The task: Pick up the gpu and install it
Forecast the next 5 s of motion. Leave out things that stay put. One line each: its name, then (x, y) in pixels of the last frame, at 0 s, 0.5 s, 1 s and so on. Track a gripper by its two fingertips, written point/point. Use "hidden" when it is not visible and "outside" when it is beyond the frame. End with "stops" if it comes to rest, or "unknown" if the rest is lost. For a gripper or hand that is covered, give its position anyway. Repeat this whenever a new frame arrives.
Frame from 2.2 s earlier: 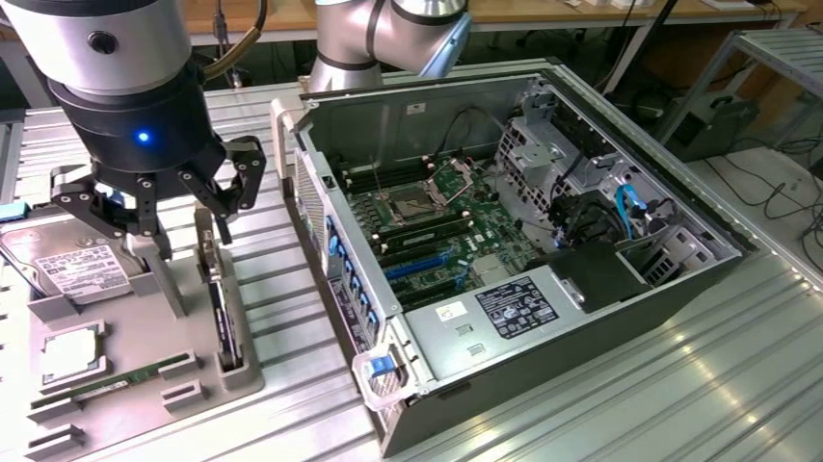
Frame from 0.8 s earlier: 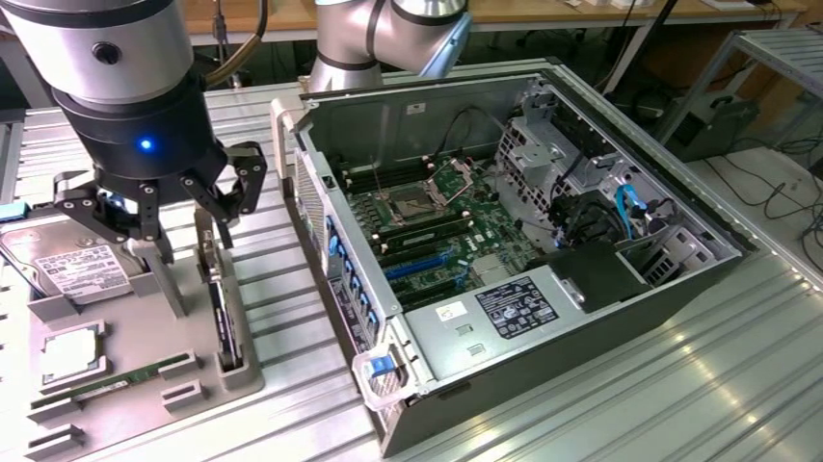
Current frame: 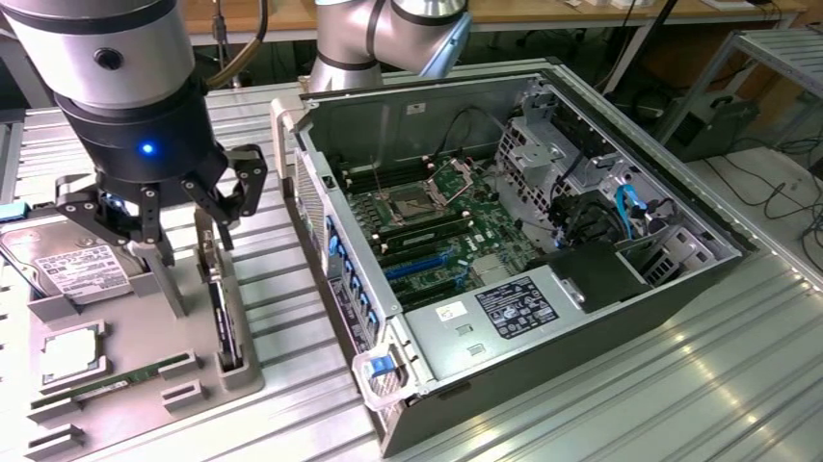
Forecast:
gripper: (226, 245)/(174, 258) (227, 247)/(175, 260) (228, 251)/(176, 265) (229, 255)/(178, 269) (230, 260)/(180, 274) (231, 263)/(181, 277) (232, 266)/(183, 280) (233, 269)/(184, 283) (233, 270)/(185, 284) (234, 272)/(185, 286) (228, 279)/(195, 289)

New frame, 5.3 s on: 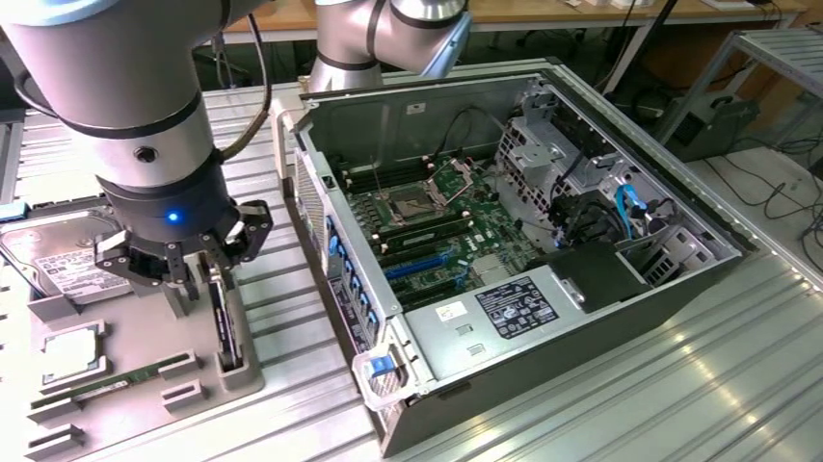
gripper: (229, 284)/(198, 293) (248, 299)/(190, 316) (247, 303)/(198, 317) (241, 308)/(206, 318) (237, 310)/(210, 317) stops

